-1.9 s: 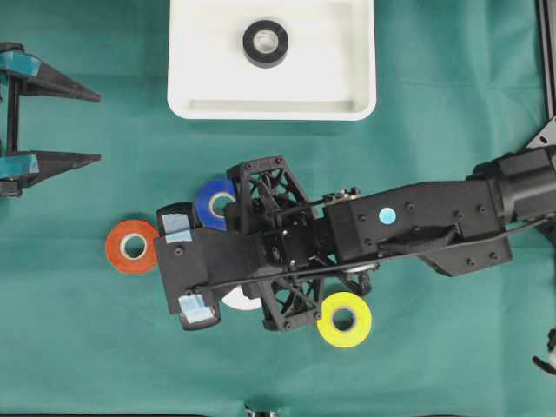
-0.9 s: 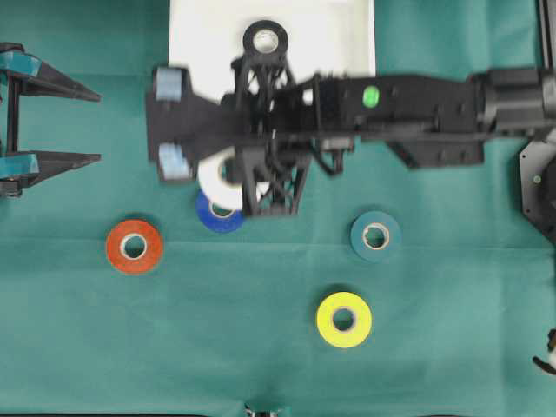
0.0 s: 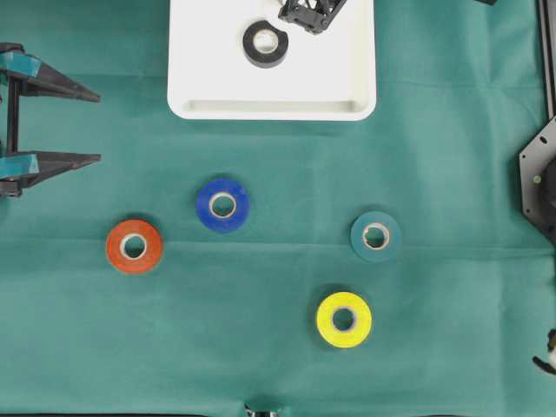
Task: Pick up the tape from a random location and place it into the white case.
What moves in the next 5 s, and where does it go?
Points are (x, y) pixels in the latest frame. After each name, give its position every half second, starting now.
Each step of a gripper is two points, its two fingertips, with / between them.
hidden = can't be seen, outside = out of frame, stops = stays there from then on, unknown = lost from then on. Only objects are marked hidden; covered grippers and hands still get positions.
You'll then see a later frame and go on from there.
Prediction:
white tape roll: (294, 0) (315, 2) (329, 2) (332, 3) (327, 20) (324, 37) (323, 44) (323, 48) stops
robot's right gripper: outside outside outside outside (327, 12)/outside (320, 29)/(331, 11) (319, 33)/(330, 15) (310, 44)/(336, 0) (311, 35)/outside outside outside

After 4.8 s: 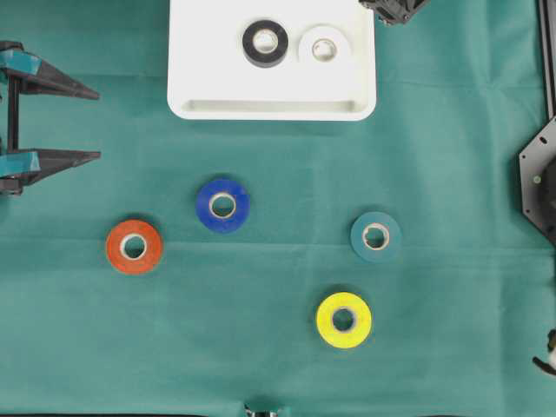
robot's left gripper: (100, 92)/(99, 162) (100, 92)/(99, 162) (100, 92)/(99, 162) (100, 92)/(99, 162) (100, 92)/(99, 162) (100, 92)/(99, 162) (99, 93)/(99, 163) (99, 94)/(98, 163) (99, 94)/(98, 164) (101, 121)/(93, 191) (99, 158)/(80, 228)
robot's right gripper: outside outside (303, 98)/(323, 39) (298, 177)/(306, 113) (299, 174)/(307, 111) (353, 165)/(359, 96) (432, 173)/(432, 105) (431, 171)/(431, 115) (426, 173)/(427, 117) stops

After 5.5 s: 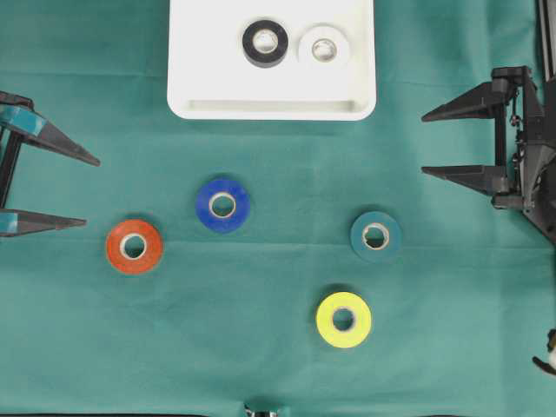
robot's left gripper: (101, 157)/(81, 228) (150, 175)/(130, 246) (271, 220)/(249, 293) (358, 267)/(335, 342) (395, 282)/(370, 358) (396, 275)/(373, 349) (395, 277)/(374, 348) (378, 269)/(362, 338) (379, 273)/(363, 341) (366, 273)/(353, 337) (353, 273)/(343, 330)

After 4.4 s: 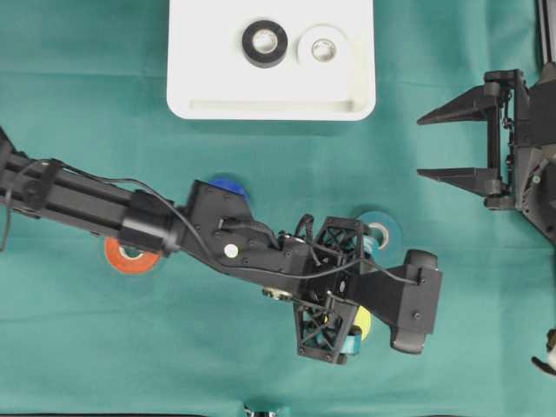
yellow tape roll: (344, 320) (344, 320) (344, 320) (344, 320) (344, 314) (344, 314) (342, 315) (345, 319) (350, 324) (348, 330) (347, 332)
robot's left gripper: (371, 274)/(357, 338) (354, 274)/(343, 332) (354, 271)/(345, 328) (354, 271)/(345, 327) (348, 292)/(346, 306) (348, 292)/(346, 306) (348, 292)/(346, 306) (355, 294)/(353, 309) (357, 288)/(354, 306) (359, 298)/(355, 318) (357, 298)/(353, 317)

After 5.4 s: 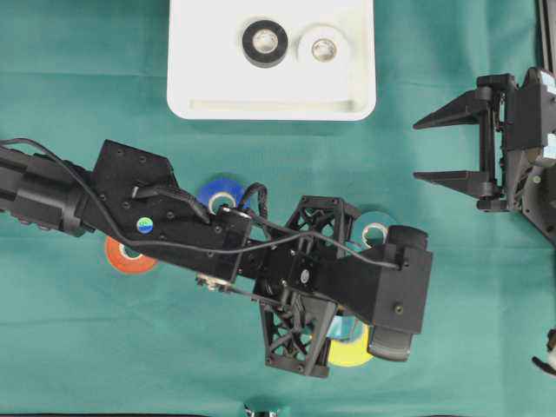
yellow tape roll: (347, 334) (337, 246) (313, 124) (277, 50) (242, 53) (237, 52) (232, 50) (225, 58) (222, 70) (223, 75) (223, 78)
robot's left gripper: (357, 297)/(353, 317) (347, 228)/(345, 247) (312, 90)/(315, 107) (273, 20)/(278, 36) (235, 24)/(240, 40) (220, 15)/(226, 31) (222, 15)/(229, 31) (217, 33)/(223, 46) (217, 48)/(223, 60) (215, 50)/(221, 62) (211, 30)/(236, 77)

